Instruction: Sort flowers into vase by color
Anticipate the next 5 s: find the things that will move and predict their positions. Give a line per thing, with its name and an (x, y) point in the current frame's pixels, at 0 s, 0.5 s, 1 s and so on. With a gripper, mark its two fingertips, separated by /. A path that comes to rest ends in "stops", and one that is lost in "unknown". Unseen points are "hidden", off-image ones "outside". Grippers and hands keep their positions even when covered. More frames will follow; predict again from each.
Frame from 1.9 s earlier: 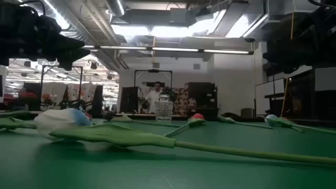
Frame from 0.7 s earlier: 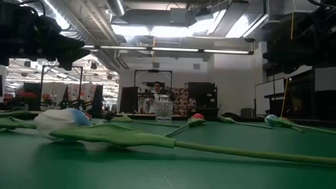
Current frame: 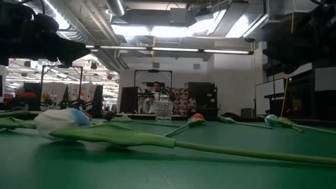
robot's left gripper: (90, 50)/(85, 46) (91, 54)/(87, 45) (91, 58)/(91, 46) (89, 31)/(85, 17) (82, 24)/(85, 10) (51, 52)/(64, 45) (27, 67)/(42, 65) outside outside outside outside
robot's right gripper: (266, 48)/(260, 56) (260, 34)/(258, 47) (259, 37)/(258, 50) (258, 42)/(258, 55) (258, 45)/(258, 58) (258, 49)/(258, 61) (258, 51)/(259, 63) (258, 53)/(259, 65) stops

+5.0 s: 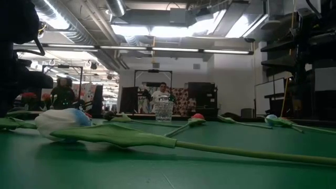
light blue and white tulip: (29, 125) (29, 125) (45, 126) (62, 126) (68, 126) stops
robot's left gripper: outside outside (31, 88)/(32, 87) (83, 24)/(84, 24) outside outside outside outside outside outside outside

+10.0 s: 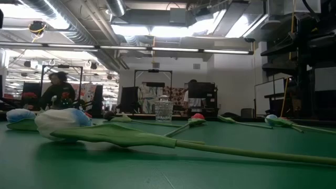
robot's left gripper: outside outside outside outside (112, 22)/(120, 19) (97, 60)/(107, 60) (80, 88)/(91, 87) (75, 108)/(88, 106) (74, 117)/(86, 115) (76, 125)/(88, 123) (77, 125)/(78, 125)

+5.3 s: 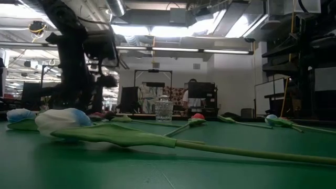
red tulip with green stem: (79, 119) (108, 83) (138, 48) (149, 40) (155, 41) (159, 47) (161, 55) (163, 63) (164, 71) (159, 71) (155, 70)
dark purple tulip: (131, 120) (135, 120) (139, 121) stops
light blue and white tulip: (68, 126) (72, 126) (76, 126) stops
robot's left gripper: (85, 120)/(85, 120) (117, 83)/(117, 83) (143, 46)/(143, 46) (153, 42)/(153, 42) (157, 42)/(157, 42) (162, 46)/(162, 46) (163, 50)/(163, 50) (165, 58)/(165, 58) (165, 70)/(166, 69) (163, 73)/(168, 72) (159, 67)/(166, 68)

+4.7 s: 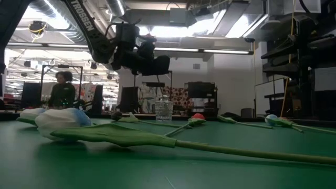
dark purple tulip: (140, 121) (140, 121) (140, 121) (140, 121) (140, 121) (140, 121) (139, 121) (133, 120) (128, 120) (120, 111) (115, 92)
pinkish-red tulip: (190, 123) (190, 123) (190, 123) (190, 123) (190, 123) (190, 123) (190, 123) (190, 123) (190, 123) (188, 123) (182, 115)
robot's left gripper: (163, 72)/(169, 71) (156, 67)/(164, 68) (148, 72)/(156, 73) (135, 79)/(143, 78) (145, 79)/(147, 75) (148, 93)/(145, 91) (145, 112)/(139, 113) (142, 118)/(136, 118) (137, 125)/(134, 125) (130, 117)/(129, 117) (127, 95)/(127, 95)

